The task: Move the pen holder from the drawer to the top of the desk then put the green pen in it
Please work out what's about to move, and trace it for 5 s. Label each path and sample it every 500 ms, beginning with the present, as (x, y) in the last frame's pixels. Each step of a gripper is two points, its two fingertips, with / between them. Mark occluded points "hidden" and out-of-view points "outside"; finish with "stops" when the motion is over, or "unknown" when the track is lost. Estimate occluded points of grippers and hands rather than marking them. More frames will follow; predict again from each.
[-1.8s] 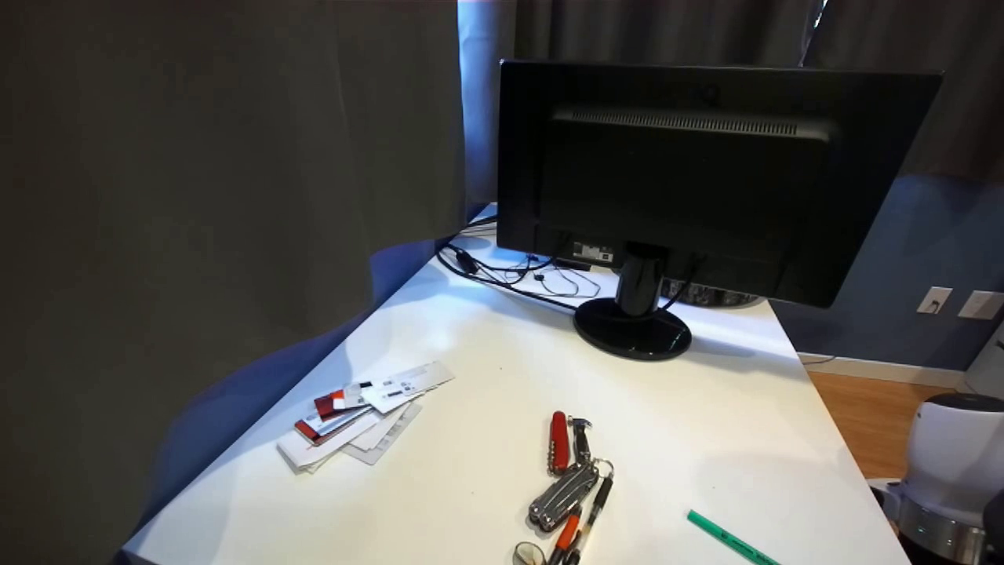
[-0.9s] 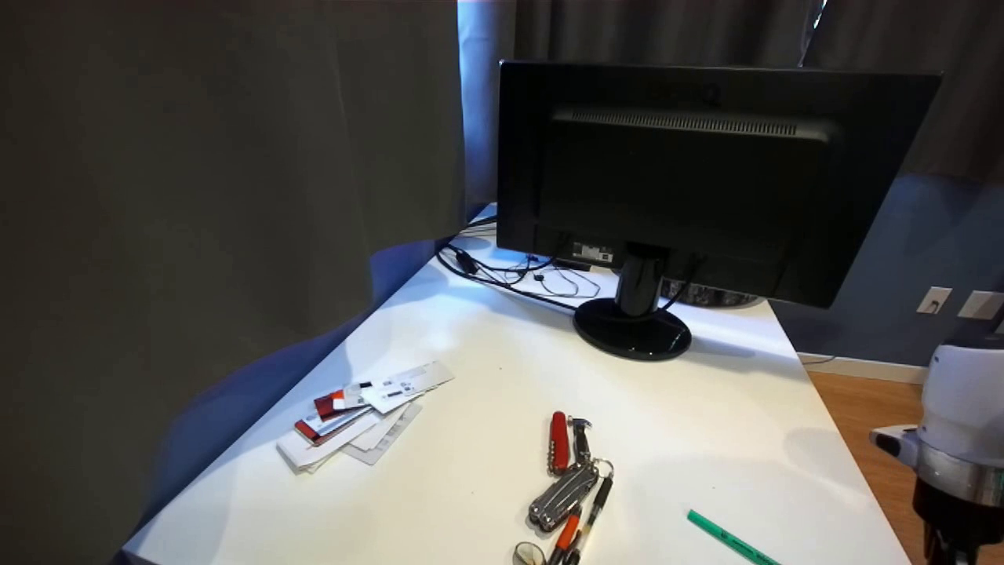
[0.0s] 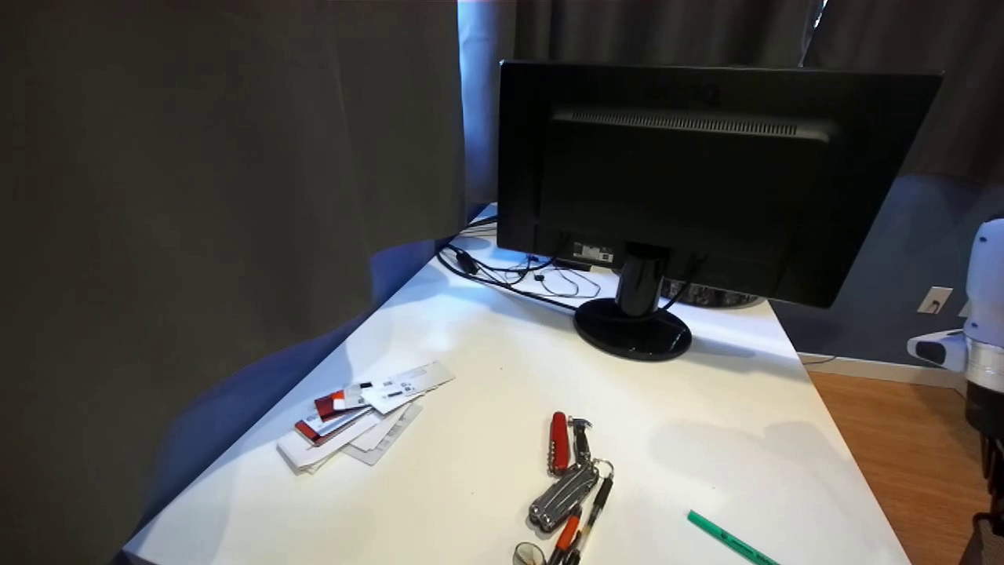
gray mesh pen holder: hidden hidden (996, 505) (995, 445) (956, 432) (896, 431) (851, 428) (812, 423) stops
gripper: (1002, 527)/outside outside (997, 444)/(998, 448) (999, 378)/(1000, 382) (960, 366)/(962, 369) (894, 373)/(895, 375) (852, 379)/(852, 381) (833, 378)/(831, 383) (820, 350)/(817, 370) (823, 363)/(842, 411) (819, 426)/(859, 499)

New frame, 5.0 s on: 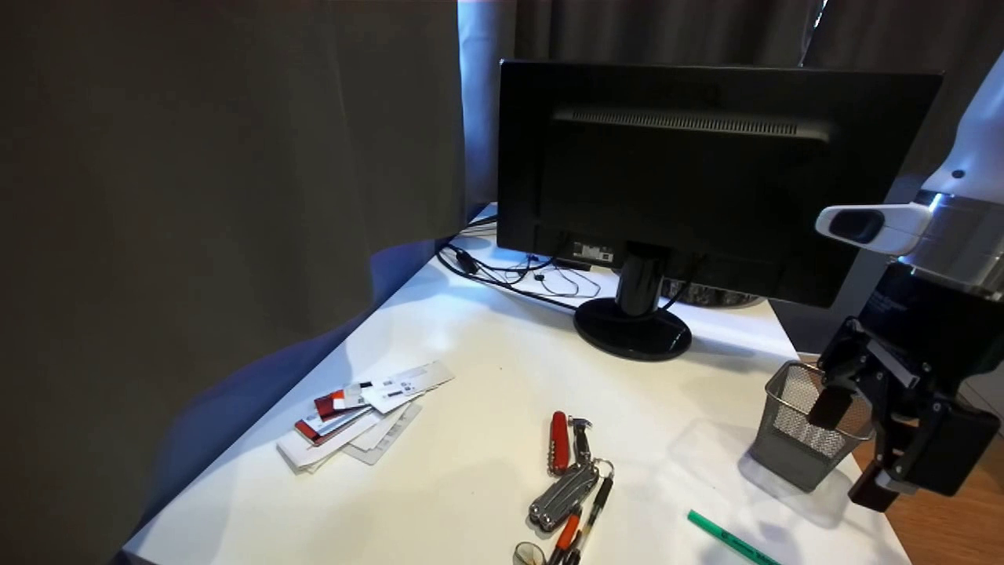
green pen: (753, 554) (753, 554) (753, 554) (758, 548) (766, 538) (775, 528) (788, 501) (827, 474) (839, 412) (832, 348) (816, 341)
gripper: (819, 426)/(859, 499) (811, 427)/(850, 499) (746, 446)/(768, 517) (725, 468)/(739, 538) (707, 490)/(713, 544) (703, 497)/(704, 513) (710, 469)/(709, 476) (740, 439)/(739, 446) (758, 371)/(757, 377) (760, 297)/(759, 301) (759, 289)/(757, 293)

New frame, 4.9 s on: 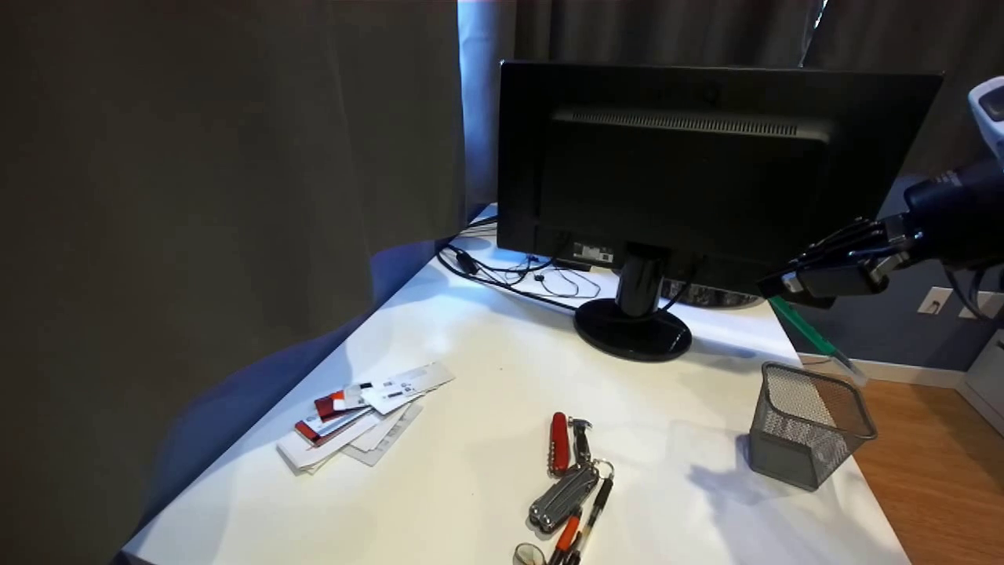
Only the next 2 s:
green pen: (817, 337) (806, 369) (817, 421) (812, 419) (808, 417)
gripper: (760, 285)/(759, 290) (753, 316)/(751, 320) (754, 311)/(747, 330) (779, 292)/(765, 325) (850, 283)/(822, 304)

